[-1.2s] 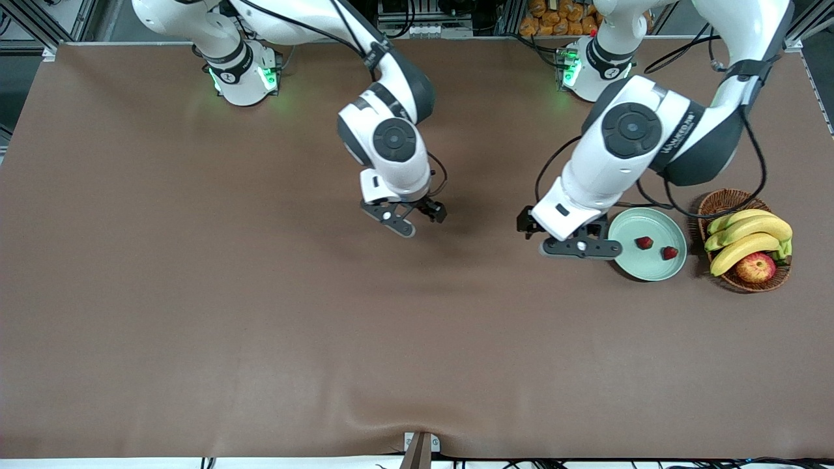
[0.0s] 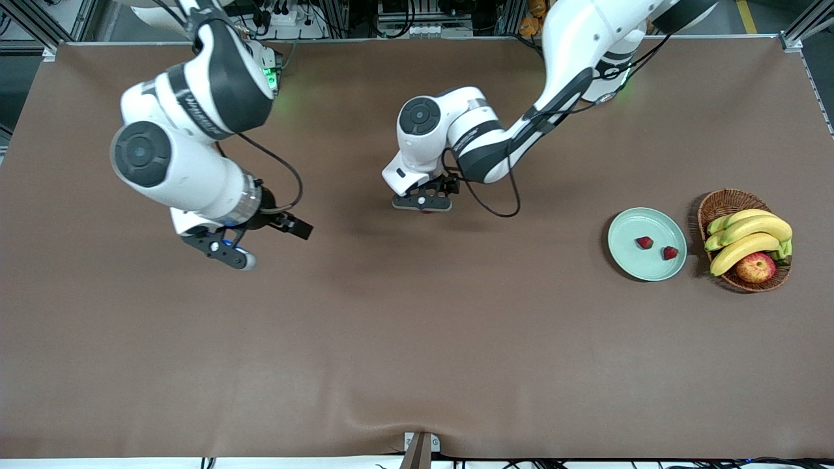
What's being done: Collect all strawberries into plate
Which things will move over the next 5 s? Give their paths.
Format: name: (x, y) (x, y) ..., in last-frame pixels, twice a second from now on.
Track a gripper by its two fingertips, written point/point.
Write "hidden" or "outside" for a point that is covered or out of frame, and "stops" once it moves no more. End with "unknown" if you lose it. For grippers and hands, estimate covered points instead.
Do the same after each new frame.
robot's left gripper: (409, 193)/(444, 195) (409, 206)/(442, 205) (410, 209)/(442, 208) (410, 208)/(441, 207) (418, 210)/(434, 210) (419, 215)/(432, 214) (439, 229)/(454, 226) (510, 254)/(525, 248) (585, 259)/(600, 252) (633, 243)/(647, 236) (642, 231)/(657, 226)
robot's right gripper: (267, 215)/(305, 232) (220, 220)/(259, 234) (152, 227)/(192, 234) (71, 217)/(115, 215) (24, 151)/(74, 146) (20, 137)/(77, 133) (21, 146)/(78, 143) (22, 146)/(79, 143) (26, 151)/(81, 148) (32, 155)/(86, 152) (35, 161)/(90, 157)

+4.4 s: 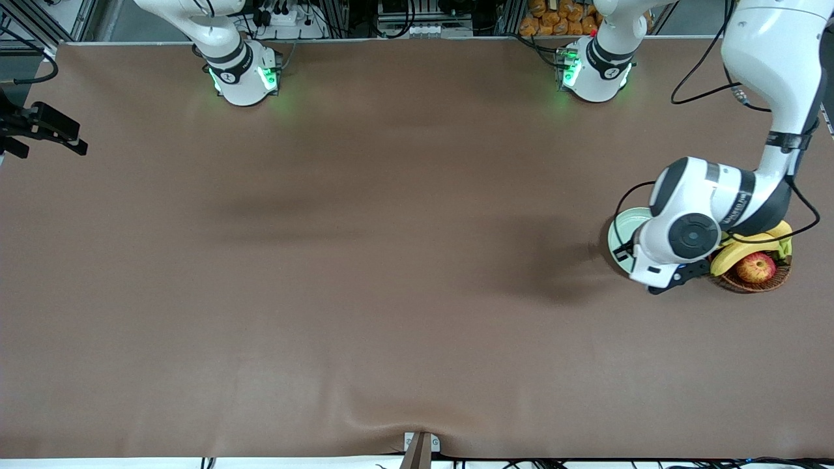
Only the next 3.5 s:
robot's left gripper: (629, 247)/(643, 240) (645, 231)/(659, 226) (618, 242)/(647, 234) (647, 254)/(692, 245) (654, 239)/(704, 232) (668, 172)/(725, 172) (680, 156)/(737, 159) (670, 152)/(728, 155)
robot's right gripper: (32, 154)/(86, 151) (34, 160)/(89, 156) (38, 168)/(92, 164) stops

